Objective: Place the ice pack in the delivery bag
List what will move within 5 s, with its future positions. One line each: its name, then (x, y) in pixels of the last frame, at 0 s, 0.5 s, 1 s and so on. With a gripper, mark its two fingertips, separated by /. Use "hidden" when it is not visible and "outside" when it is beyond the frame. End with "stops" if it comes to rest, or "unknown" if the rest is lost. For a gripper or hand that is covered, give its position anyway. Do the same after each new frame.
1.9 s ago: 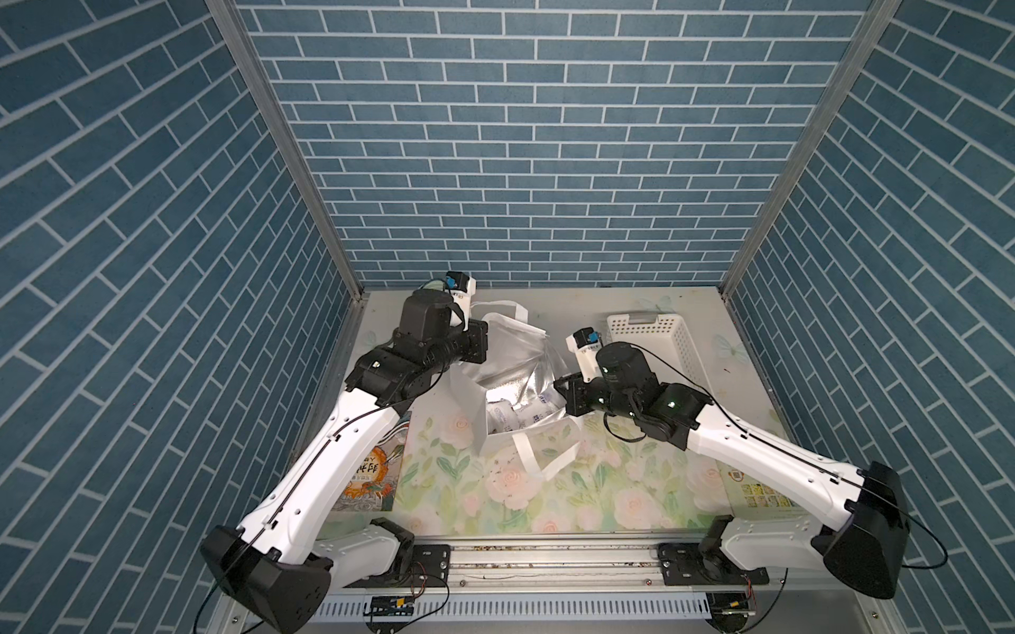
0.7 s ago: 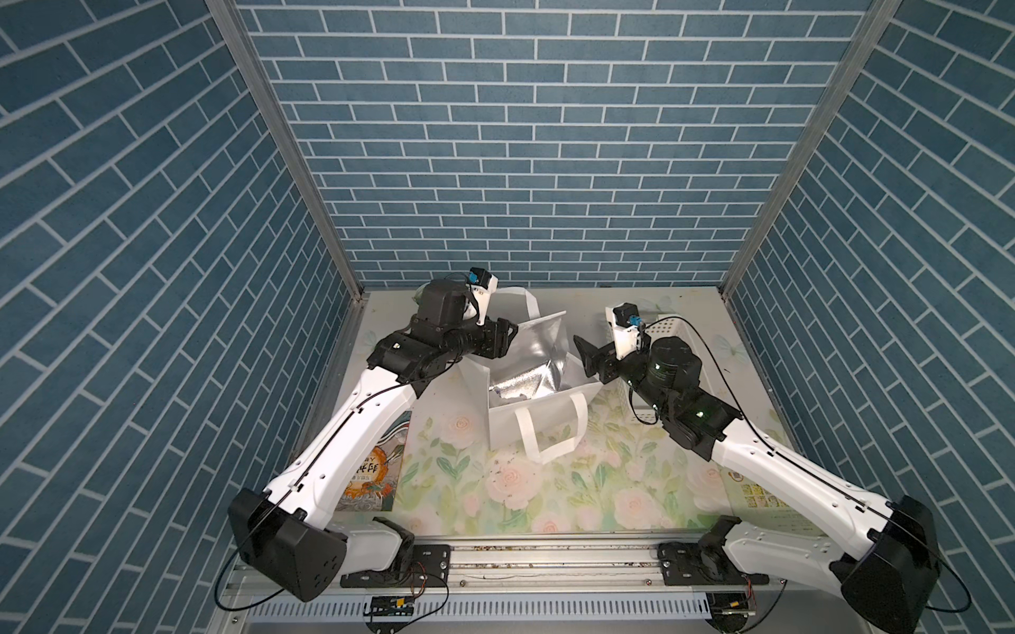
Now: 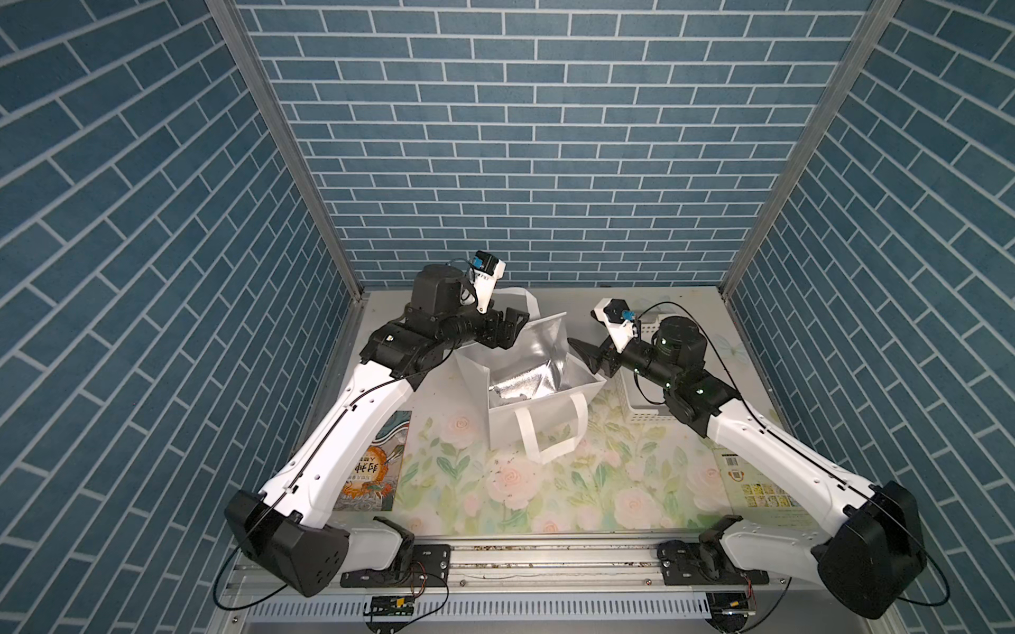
white adhesive backing strip: (523, 325) (523, 325) (522, 319) (522, 319) (522, 319) (522, 319) (519, 320) (514, 324) (511, 330) (502, 349) (486, 379)
robot's left gripper: (494, 303)/(527, 316) (504, 308)/(536, 324) (502, 306)/(532, 317) (504, 306)/(531, 315) (504, 306)/(531, 315) (505, 306)/(532, 315) (509, 305)/(533, 312) (513, 305)/(535, 311) (508, 303)/(533, 309) (498, 300)/(527, 306) (476, 299)/(510, 303)
robot's right gripper: (569, 339)/(591, 314) (567, 330)/(583, 309) (562, 321)/(573, 305) (563, 314)/(569, 305) (563, 310)/(567, 304) (563, 309)/(564, 309) (553, 315)/(553, 314) (539, 327)/(540, 326) (537, 345)/(537, 344) (523, 371)/(523, 370) (503, 401)/(503, 400)

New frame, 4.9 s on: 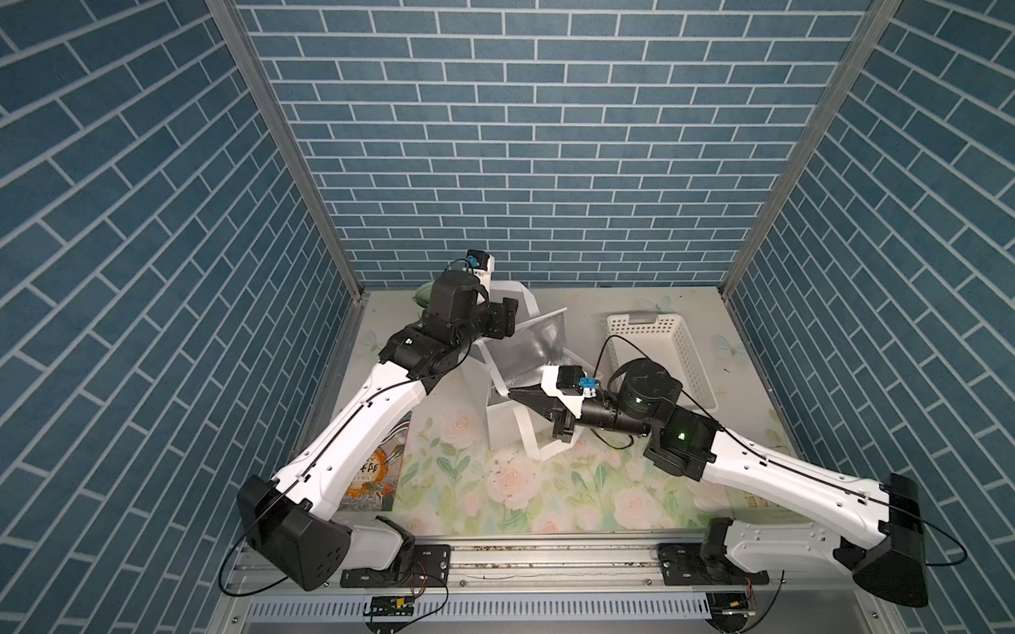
white adhesive backing strip: (493, 368) (473, 413) (538, 396) hidden (661, 363) (659, 367) (657, 369) hidden hidden hidden hidden
robot's left gripper: (483, 297)/(516, 302) (432, 298)/(465, 294) (402, 325)/(440, 317) (420, 336)/(457, 332) (426, 370)/(459, 373) (437, 390)/(465, 396) (438, 394)/(465, 401) (436, 395)/(463, 404) (448, 398)/(473, 408) (471, 405)/(495, 419) (467, 393)/(497, 404)
robot's right gripper: (509, 395)/(509, 394) (484, 413)/(484, 412) (571, 341)/(572, 341) (684, 316)/(685, 316) (667, 326)/(668, 326) (654, 370)/(655, 371) (634, 367)/(663, 362) (590, 392)/(608, 363) (579, 377)/(583, 368) stops

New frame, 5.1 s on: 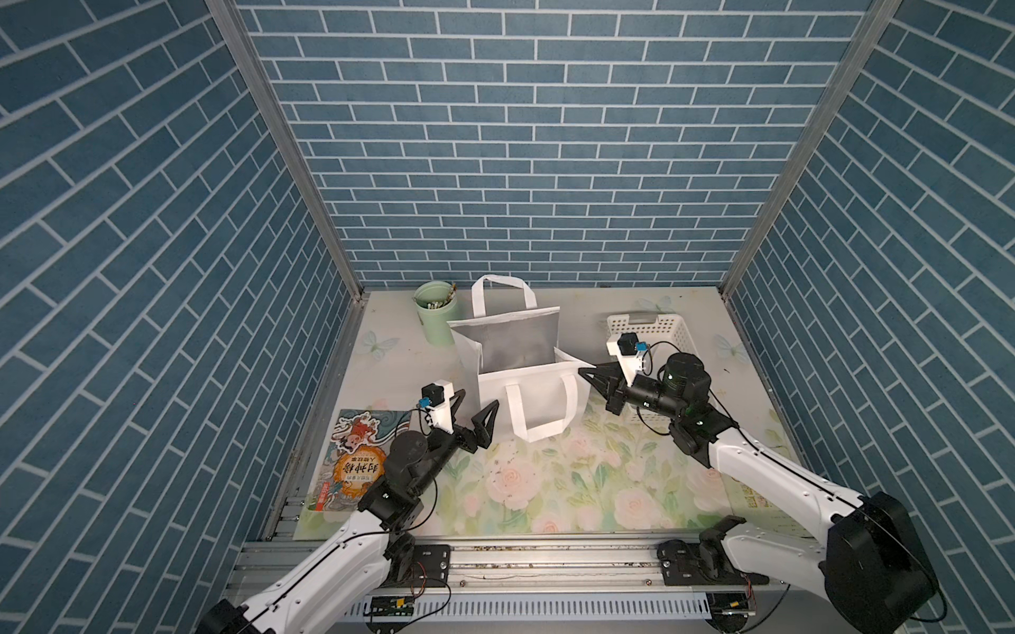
robot's left gripper: (466, 392)/(497, 403) (480, 382)/(506, 392) (501, 386)/(511, 392) (505, 393)/(506, 394) (501, 390)/(509, 395) (498, 378)/(515, 388) (506, 382)/(510, 385) (508, 386)/(511, 388) (513, 388)/(515, 390) stops
robot's right gripper: (579, 370)/(579, 370) (579, 367)/(579, 367) (579, 352)/(579, 351) (577, 347)/(586, 341) (583, 359)/(601, 352) (572, 379)/(589, 372) (576, 364)/(606, 357) (577, 350)/(594, 349) (525, 334)/(539, 343) (517, 330)/(529, 343) (512, 334)/(522, 346)

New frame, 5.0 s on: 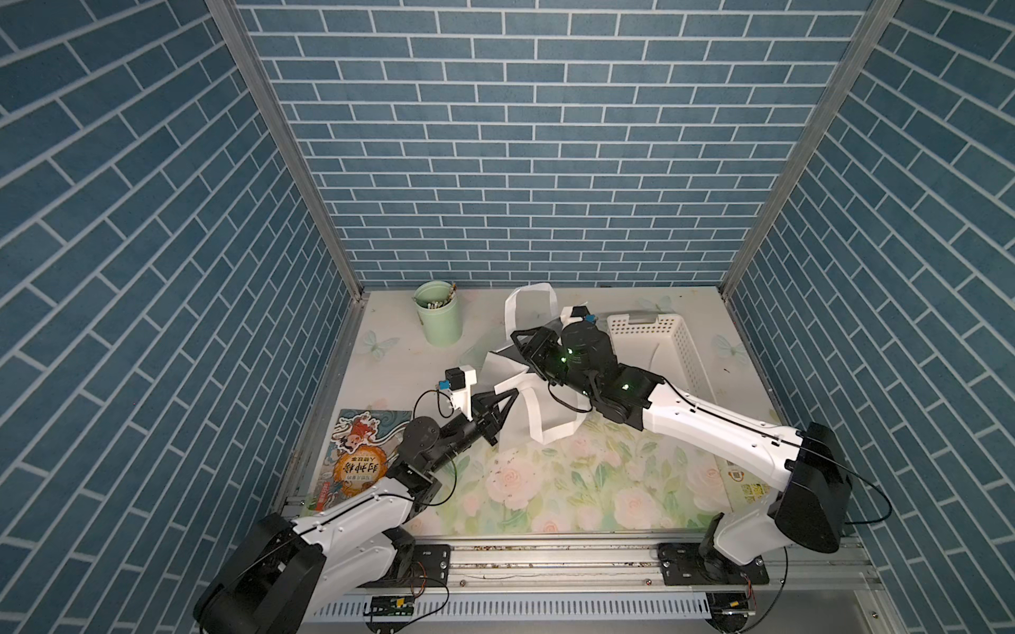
robot's left gripper: (515, 390)/(518, 392) (515, 388)/(518, 389) (513, 376)/(515, 377) (510, 371)/(512, 371) (510, 372)/(511, 372) (509, 375)/(510, 375) (501, 383)/(506, 383) (481, 387)/(492, 388) (488, 383)/(502, 381) (500, 375)/(506, 373) (503, 372)/(504, 372)
robot's right gripper: (512, 334)/(522, 346) (518, 338)/(518, 338) (515, 343)/(516, 343) (517, 352)/(518, 353) (520, 360)/(520, 360) (518, 362)/(518, 363) (517, 362)/(517, 362) (515, 362)/(515, 362) (515, 362)/(515, 363) (513, 365)/(514, 365) (518, 370)/(524, 373)

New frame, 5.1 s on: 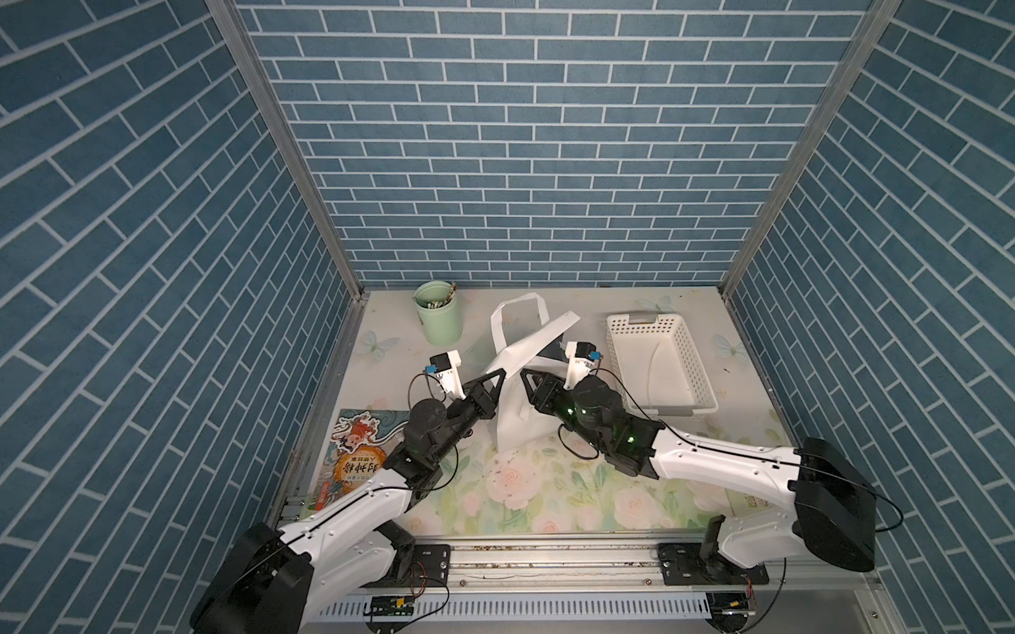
robot's left gripper: (502, 371)/(503, 371) (502, 375)/(502, 375) (504, 377)/(505, 377) (506, 383)/(507, 383) (504, 388)/(505, 388) (504, 390)/(505, 390) stops
robot's right gripper: (522, 372)/(533, 376) (564, 390)/(591, 383) (578, 386)/(599, 379) (577, 365)/(588, 361) (574, 354)/(582, 352) (572, 349)/(574, 348) (567, 344)/(567, 344) (572, 346)/(579, 347) (596, 355)/(610, 356) (557, 349)/(569, 350) (549, 338)/(559, 338)

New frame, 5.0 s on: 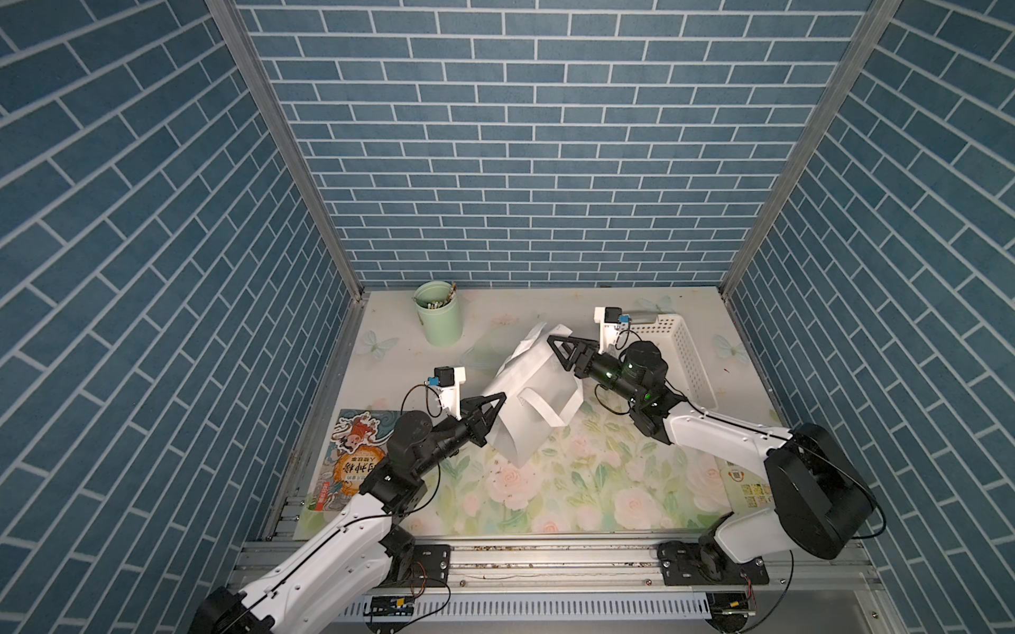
robot's left gripper: (504, 396)/(505, 396) (505, 397)/(506, 397) (505, 397)/(506, 398) (504, 399)/(505, 399) (489, 405)/(507, 411) (500, 393)/(514, 403) (536, 382)/(560, 395) (533, 348)/(554, 357) (536, 351)/(548, 357) stops
robot's right gripper: (549, 338)/(560, 338) (550, 336)/(557, 337) (554, 344)/(559, 344) (555, 344)/(556, 344) (556, 341)/(556, 341) (556, 341)/(556, 341) (556, 341)/(556, 341) (556, 342)/(557, 342) (556, 343)/(556, 343) (562, 346)/(566, 346) (570, 344)/(575, 343)

